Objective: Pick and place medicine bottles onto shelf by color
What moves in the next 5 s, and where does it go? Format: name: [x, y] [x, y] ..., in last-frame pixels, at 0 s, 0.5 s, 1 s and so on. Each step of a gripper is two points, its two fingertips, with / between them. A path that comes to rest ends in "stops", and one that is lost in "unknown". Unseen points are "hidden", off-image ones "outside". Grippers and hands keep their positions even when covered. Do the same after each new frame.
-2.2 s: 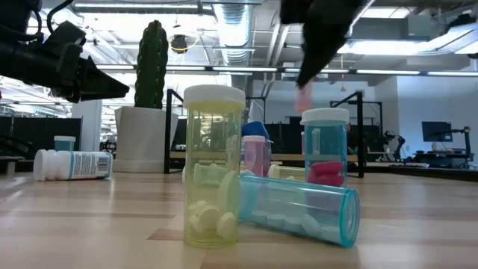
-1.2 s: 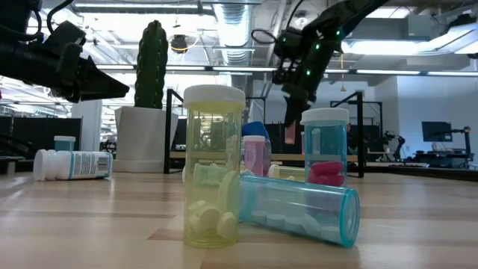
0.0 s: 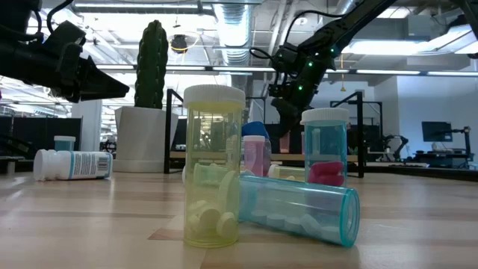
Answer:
robot's left gripper: [126, 95]/[129, 92] [126, 95]/[129, 92] [126, 95]/[129, 92] [126, 95]/[129, 92] [126, 95]/[129, 92] [126, 95]/[129, 92] [128, 91]/[129, 89] [131, 82]/[131, 74] [132, 50]/[132, 34] [129, 62]/[132, 46] [125, 72]/[130, 56]
robot's right gripper: [279, 137]/[283, 137] [281, 138]/[285, 138] [281, 138]/[285, 138] [280, 138]/[286, 137] [279, 129]/[285, 129] [275, 91]/[281, 92] [281, 50]/[287, 53] [287, 20]/[294, 26] [286, 23]/[293, 30] stops

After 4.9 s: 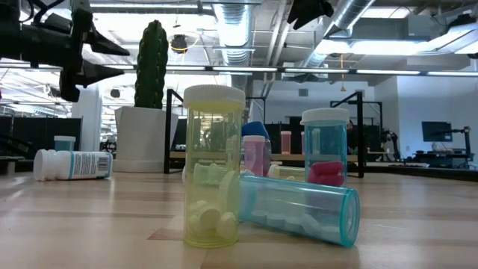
robot's left gripper: [126, 71]/[131, 55] [119, 80]/[127, 66] [121, 80]/[128, 65] [119, 82]/[126, 66] [128, 69]/[131, 50] [149, 34]/[151, 17] [101, 80]/[112, 66] [73, 113]/[86, 108] [61, 118]/[76, 117] [61, 122]/[87, 120] [53, 143]/[82, 141]
robot's right gripper: [287, 24]/[294, 30] [287, 24]/[294, 30] [287, 24]/[294, 30] [288, 24]/[295, 31] [289, 25]/[296, 31] [304, 32]/[310, 38] [318, 30]/[321, 36] [318, 29]/[320, 35] [320, 33]/[321, 39] stops

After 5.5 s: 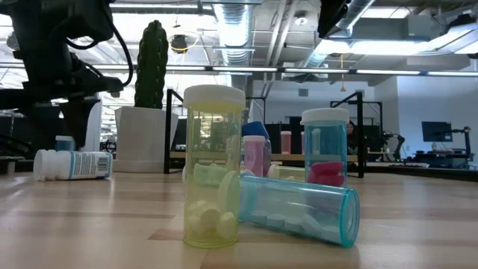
blue bottle with pink pills: [64, 155] [98, 134] [146, 108] hidden hidden hidden hidden hidden [248, 111] hidden hidden
robot's left gripper: [65, 148]/[80, 146] [98, 129]/[109, 126] [171, 106]/[180, 101] [212, 113]/[219, 111] [212, 116]/[219, 114] [222, 112]/[229, 110] [220, 108]/[228, 106] [247, 89]/[253, 85] [250, 106]/[255, 103] [253, 126]/[256, 125] [240, 132]/[243, 131]
robot's right gripper: [319, 33]/[321, 39] [322, 34]/[323, 39] [326, 31]/[328, 37] [331, 21]/[333, 28] [331, 21]/[333, 27] [328, 20]/[331, 27] stops

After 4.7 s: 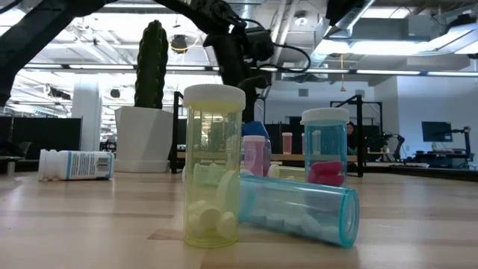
robot's left gripper: [247, 130]/[250, 129] [234, 133]/[237, 133] [228, 134]/[229, 134] [221, 136]/[222, 136] [221, 136]/[222, 136] [222, 136]/[223, 136] [222, 133]/[225, 132] [228, 114]/[231, 112] [227, 93]/[229, 88] [215, 66]/[217, 56] [113, 54]/[110, 44]
robot's right gripper: [327, 20]/[332, 27] [326, 19]/[330, 26] [326, 19]/[330, 26] [324, 19]/[329, 26] [324, 19]/[329, 26] [324, 19]/[329, 26] [324, 19]/[329, 26] [329, 20]/[333, 27] [329, 20]/[333, 27] [319, 17]/[324, 24] [306, 11]/[312, 19]

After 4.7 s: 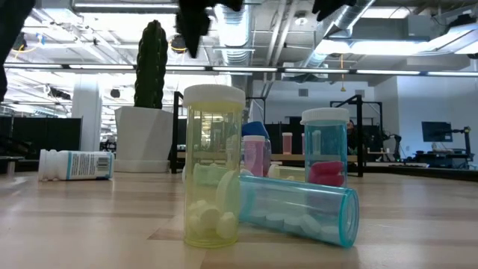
yellow-green pill bottle: hidden hidden hidden hidden hidden hidden hidden [1, 129] [46, 122] [122, 110] [198, 97]
robot's left gripper: [192, 57]/[193, 46] [44, 44]/[39, 31] outside outside outside outside outside outside [119, 101]/[113, 94] [200, 88]/[201, 84] [217, 84]/[217, 82]

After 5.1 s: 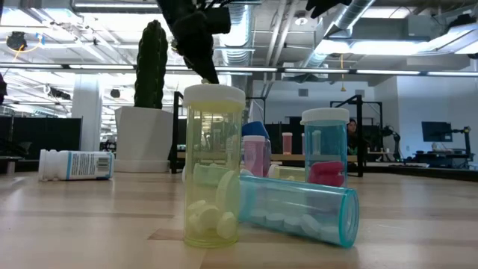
robot's left gripper: [216, 86]/[216, 84] [213, 116]/[211, 116] [221, 132]/[221, 132] [220, 134]/[221, 134] [214, 135]/[215, 135] [213, 136]/[215, 135] [216, 129]/[218, 128] [215, 108]/[217, 107] [221, 92]/[222, 89] [240, 63]/[248, 54] [161, 26]/[172, 15]

